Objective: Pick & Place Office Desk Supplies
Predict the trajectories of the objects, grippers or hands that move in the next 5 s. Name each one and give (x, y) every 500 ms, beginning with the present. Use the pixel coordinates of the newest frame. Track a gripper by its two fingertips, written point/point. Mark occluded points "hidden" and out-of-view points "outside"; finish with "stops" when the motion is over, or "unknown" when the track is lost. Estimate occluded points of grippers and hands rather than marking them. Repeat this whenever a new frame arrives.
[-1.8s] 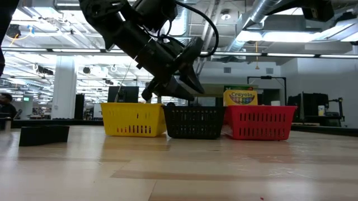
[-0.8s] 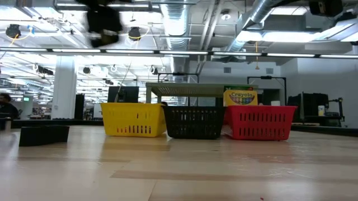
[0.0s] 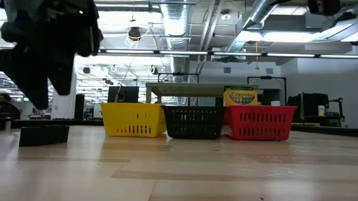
black tape dispenser: (44, 136) (56, 101) (67, 66) (84, 42) (122, 64) (160, 85) (191, 101) (196, 94) (194, 100) hidden hidden
robot's left gripper: (45, 110)/(64, 97) (35, 143)/(55, 139) (47, 137)/(47, 137) (144, 22)/(144, 22) (180, 51)/(180, 51) (197, 95)/(197, 95) (193, 102)/(197, 99) (200, 94)/(211, 83) (197, 100)/(209, 88) (193, 102)/(204, 92) (182, 53)/(188, 35)

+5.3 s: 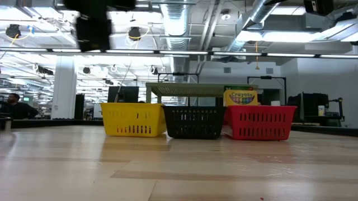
black stapler: hidden hidden hidden hidden (17, 116) (94, 105) (171, 94) (198, 94) (194, 101) hidden hidden
robot's left gripper: (111, 49)/(110, 26) (39, 66)/outside (25, 123)/outside (20, 144)/outside (9, 122)/(8, 122) (155, 21)/(155, 20) (211, 65)/(211, 65) (196, 99)/(197, 99) (192, 101)/(200, 96) (197, 96)/(204, 90) (191, 51)/(194, 35)

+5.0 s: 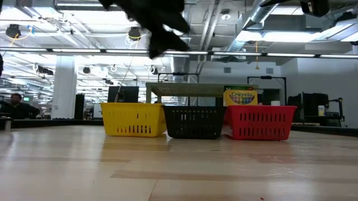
robot's left gripper: (191, 51)/(194, 35) (43, 30)/outside outside outside outside outside outside outside outside (73, 69)/(72, 68) (187, 54)/(187, 54)

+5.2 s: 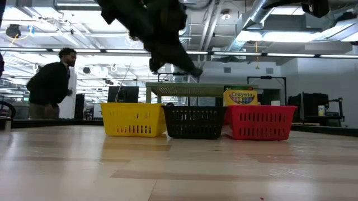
small dark binder clip: (197, 72) (201, 87) hidden hidden hidden hidden hidden hidden hidden hidden hidden
robot's left gripper: (193, 65)/(193, 65) (198, 89)/(200, 87) (197, 90)/(203, 83) (197, 34)/(200, 22) outside outside outside (140, 29)/(141, 12) (126, 32)/(128, 16) (122, 36)/(124, 21) (123, 35)/(125, 20)
robot's right gripper: outside/(263, 7) outside/(264, 11) outside/(266, 12) (302, 29)/(314, 43) outside outside outside (313, 15)/(313, 15) (212, 45)/(212, 45) (198, 92)/(198, 92) (189, 79)/(198, 84)

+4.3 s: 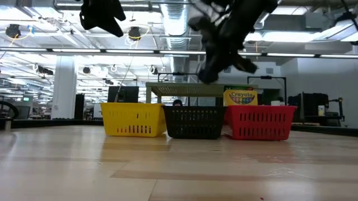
small black desk item: hidden hidden hidden hidden hidden hidden hidden (322, 69) (236, 40) (206, 72) hidden
robot's left gripper: (122, 36)/(124, 21) (122, 36)/(125, 21) (123, 35)/(126, 20) (123, 35)/(126, 22) (117, 58)/(119, 48) (117, 45)/(116, 29) (116, 36)/(115, 18) (116, 35)/(115, 16) (117, 34)/(117, 16) (121, 30)/(122, 10) (120, 30)/(121, 10)
robot's right gripper: (204, 79)/(204, 79) (193, 92)/(198, 94) (192, 72)/(205, 79) (260, 36)/(276, 45) (320, 44)/(335, 57) outside outside outside (220, 23)/(220, 23) (198, 87)/(198, 87) (183, 82)/(196, 87)

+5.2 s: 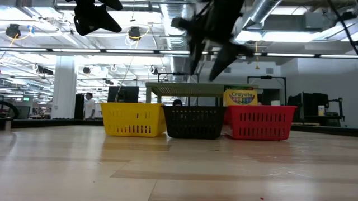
red plastic basket: (260, 122) (260, 122) (260, 122) (260, 122) (260, 122) (260, 122) (262, 122) (265, 112) (280, 72) (247, 50) (239, 61)
yellow Crayola crayon box: (241, 109) (241, 109) (241, 109) (241, 109) (241, 109) (241, 109) (243, 109) (245, 100) (258, 65) (235, 46) hidden
robot's left gripper: (120, 30)/(121, 10) (122, 28)/(122, 7) (123, 27)/(123, 6) (124, 26)/(124, 4) (124, 26)/(125, 4) (126, 23)/(127, 1) (126, 23)/(127, 1) (126, 23)/(127, 1) (126, 23)/(127, 1) (129, 25)/(130, 4) (129, 25)/(130, 4)
robot's right gripper: (191, 75)/(209, 80) (266, 57)/(289, 59) (278, 90)/(299, 96) (273, 108)/(291, 111) (271, 114)/(289, 117) (273, 123)/(287, 126) (275, 126)/(278, 127) (279, 116)/(279, 116) (292, 84)/(292, 84) (259, 59)/(259, 59) (250, 67)/(250, 67)

